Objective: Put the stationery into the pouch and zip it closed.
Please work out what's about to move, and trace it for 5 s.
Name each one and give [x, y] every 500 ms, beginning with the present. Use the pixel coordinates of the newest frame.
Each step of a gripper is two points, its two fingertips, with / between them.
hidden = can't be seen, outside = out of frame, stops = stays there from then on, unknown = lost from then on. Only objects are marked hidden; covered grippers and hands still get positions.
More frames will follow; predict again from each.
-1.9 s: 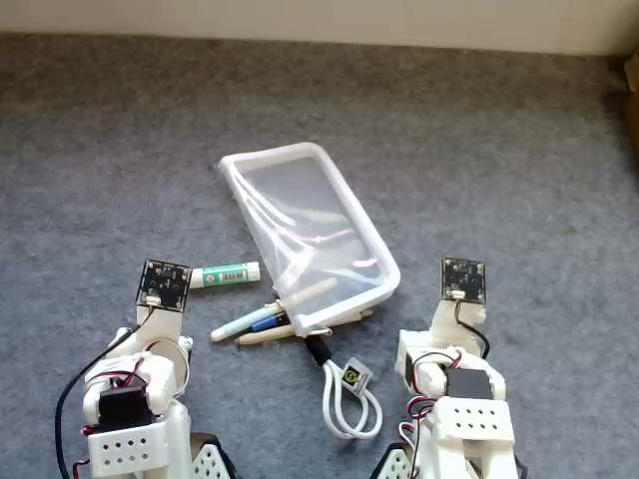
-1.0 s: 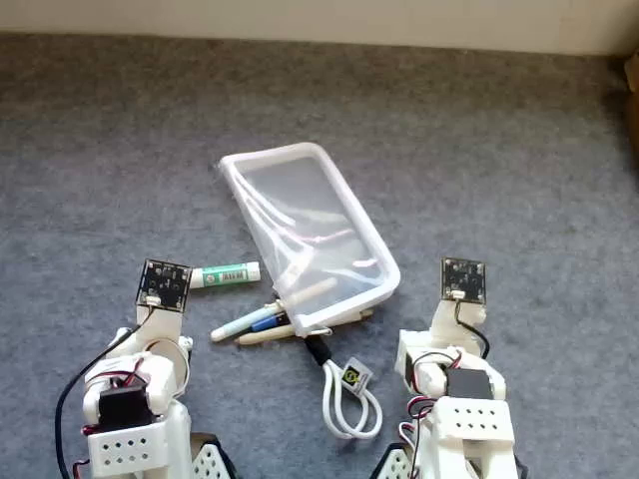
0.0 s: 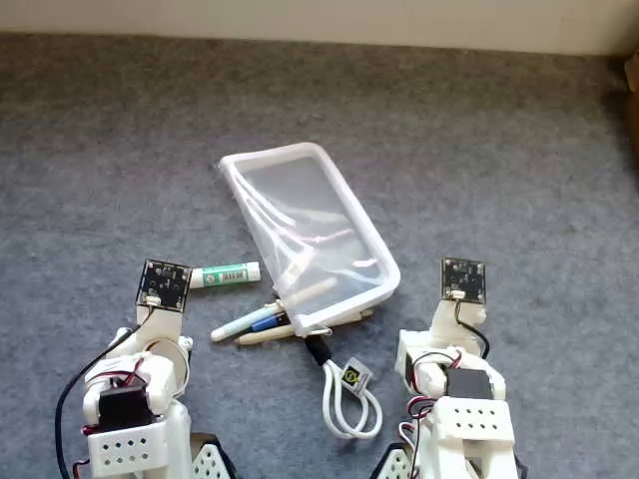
left gripper: [158, 344]/[168, 345] [156, 343]/[166, 344] [154, 341]/[164, 342] [152, 340]/[162, 341] [145, 340]/[155, 341] [136, 342]/[146, 343] stops
right gripper: [439, 341]/[450, 341] [450, 327]/[461, 327] [460, 312]/[472, 313] [448, 297]/[462, 295] [370, 317]/[392, 302] [311, 342]/[348, 315] [304, 353]/[344, 326] [307, 355]/[344, 328] stops

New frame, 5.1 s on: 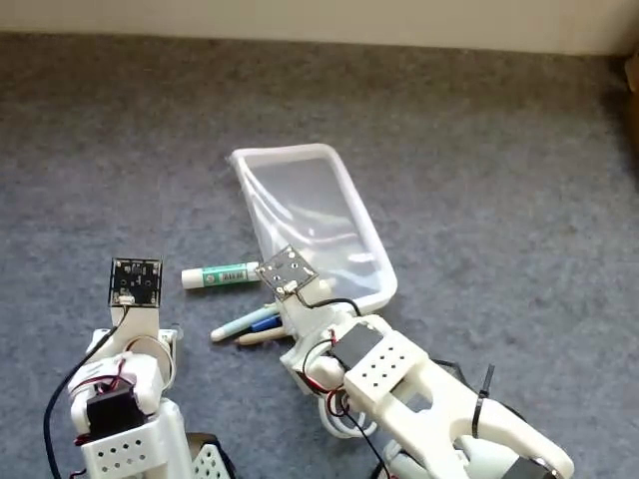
translucent white zipper pouch: [313, 234] [313, 234] [315, 235] [312, 228] [310, 222] [310, 224] [309, 221] [300, 217] [292, 214] [282, 214] [270, 216]
left gripper: [136, 342]/[146, 343] [136, 342]/[146, 343] [135, 341]/[146, 342] [156, 303]/[201, 311] [178, 265]/[256, 280] [198, 266]/[275, 298] [207, 267]/[274, 297] [214, 269]/[259, 288] [221, 271]/[244, 278] [218, 269]/[227, 270] [198, 264]/[207, 264]
right gripper: [310, 353]/[338, 330] [313, 352]/[329, 339] [319, 354]/[332, 344] [308, 333]/[320, 321] [296, 311]/[309, 298] [298, 312]/[310, 300] [299, 312]/[310, 300] [296, 311]/[308, 299] [293, 309]/[305, 297] [306, 301]/[318, 290] [341, 282]/[353, 272]

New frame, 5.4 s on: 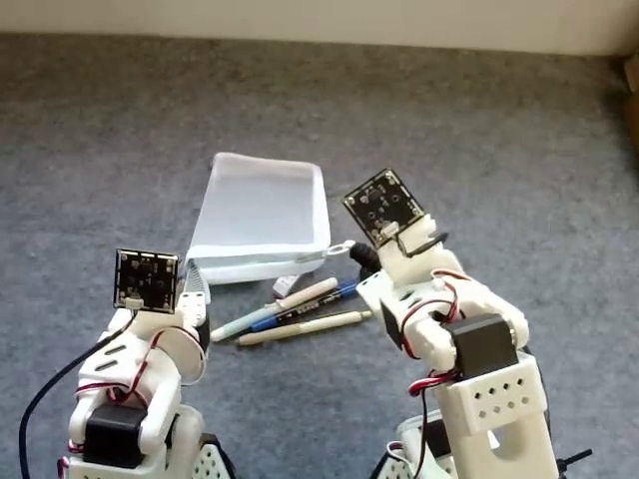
translucent white zipper pouch: [260, 219] [255, 221] [244, 220] [205, 209] [185, 207] [180, 207] [180, 207] [181, 207] [183, 207] stops
blue and black marker: [313, 304] [313, 304] [313, 304] [313, 304] [313, 304] [313, 304] [324, 308] [334, 305] [340, 297] [329, 268] [280, 216]
pastel blue and pink pen: [275, 309] [275, 309] [275, 309] [275, 309] [275, 309] [275, 309] [259, 297] [251, 290] stops
left gripper: [183, 259]/[191, 259] [176, 255]/[185, 255] [164, 234]/[172, 234] [122, 219]/[131, 217] [105, 218]/[114, 215] [101, 219]/[110, 216] [101, 219]/[110, 216] [102, 218]/[111, 215] [104, 218]/[113, 215] stops
right gripper: [369, 266]/[381, 258] [380, 261]/[417, 248] [394, 276]/[441, 262] [392, 298]/[436, 280] [346, 312]/[381, 284] [326, 321]/[348, 281] [332, 320]/[341, 296] [340, 315]/[346, 302] [346, 310]/[355, 297] [331, 282]/[343, 270] [274, 228]/[290, 215]

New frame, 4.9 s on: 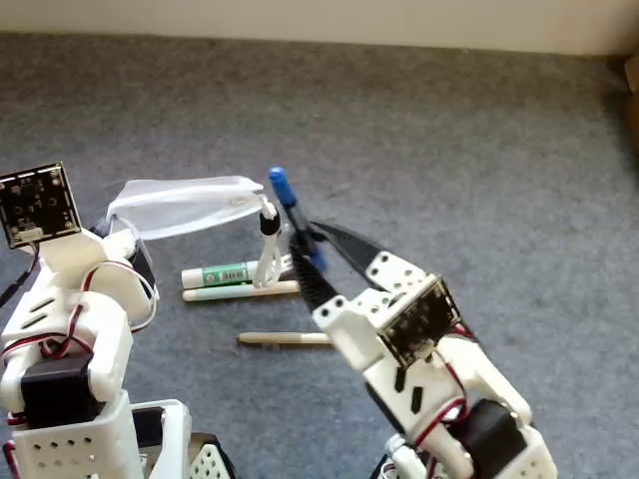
translucent white zipper pouch: [184, 207] [197, 208] stops
blue and black marker: [299, 221] [206, 197] [192, 181] [196, 198] [199, 212] stops
beige pen: [307, 338] [307, 338] [307, 338] [307, 338] [307, 338] [307, 338] [307, 338] [306, 336] [322, 350] [294, 311] [255, 258]
left gripper: [105, 218]/[114, 215] [118, 216]/[127, 214] stops
right gripper: [294, 234]/[310, 222] [194, 205]/[211, 190] [180, 189]/[196, 176] [211, 190]/[238, 170] [260, 225]/[295, 199] [308, 342]/[336, 310] [288, 359]/[309, 322] [283, 344]/[291, 326] [303, 355]/[309, 342] [276, 316]/[286, 300] [236, 263]/[250, 245]

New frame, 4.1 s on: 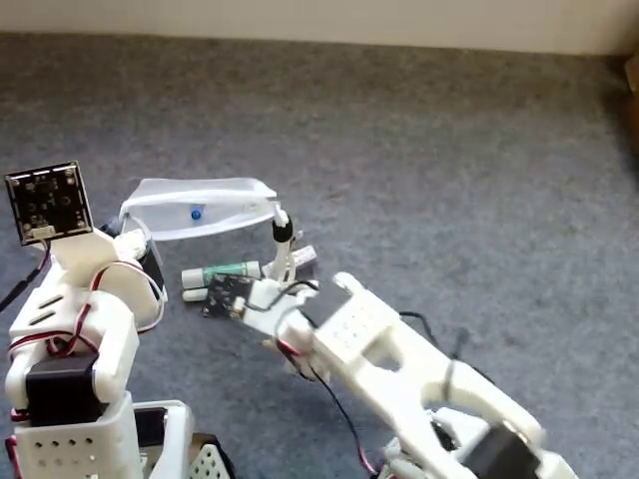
translucent white zipper pouch: [198, 208] [198, 208] [198, 208] [198, 208] [198, 208] [198, 208] [198, 208] [191, 208] [161, 208] [150, 208] [150, 208]
blue and black marker: [199, 212] [199, 212] [199, 212] [198, 212] [197, 212] [192, 212] [188, 212] [183, 212] [161, 212] [151, 213] [150, 213]
beige pen: [326, 354] [286, 301] [247, 247] [211, 203] [190, 197] [201, 207] [206, 208] [202, 207] [182, 205] [173, 204] [173, 204]
pastel blue and pink pen: [251, 290] [251, 290] [251, 290] [251, 290] [251, 290] [251, 290] [251, 290] [251, 290] [251, 290] [253, 295] [268, 317]
left gripper: [119, 216]/[128, 214] [119, 216]/[128, 214] [119, 216]/[128, 214] [119, 216]/[128, 214] [119, 216]/[128, 214] [119, 216]/[128, 214] [119, 216]/[128, 214] [112, 217]/[121, 215] [80, 224]/[89, 220] [69, 227]/[78, 223] [69, 227]/[78, 223]
right gripper: [308, 358]/[315, 345] [268, 305]/[279, 289] [228, 252]/[243, 233] [193, 208]/[210, 187] [174, 199]/[189, 182] [179, 202]/[209, 165] [257, 283]/[295, 242] [291, 339]/[323, 297] [267, 329]/[293, 286] [258, 319]/[276, 284] [266, 323]/[271, 310]

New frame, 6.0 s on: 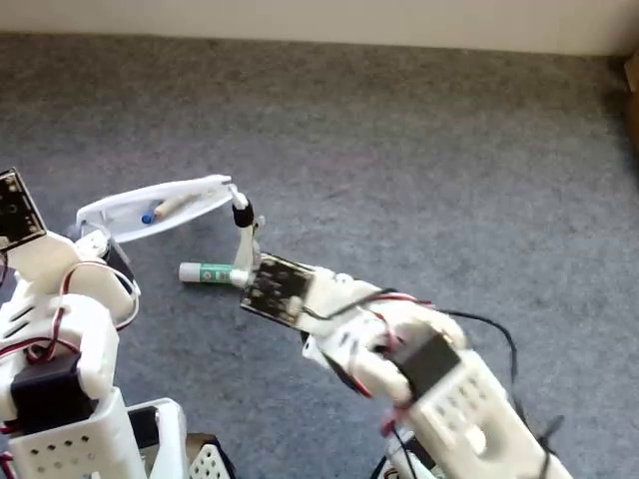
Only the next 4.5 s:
translucent white zipper pouch: [155, 208] [169, 206] stops
pastel blue and pink pen: hidden [244, 225] [172, 166] [151, 167] [149, 185] [149, 189] [171, 195] [184, 203] stops
left gripper: [75, 225]/[84, 221] [90, 219]/[99, 215] [94, 217]/[103, 213] stops
right gripper: [310, 333]/[318, 320] [243, 238]/[259, 221] [164, 176]/[182, 158] [144, 177]/[162, 160] [143, 195]/[160, 178] [143, 199]/[159, 183] [152, 195]/[173, 171] [212, 204]/[244, 178] [267, 238]/[300, 211] [297, 288]/[323, 254]

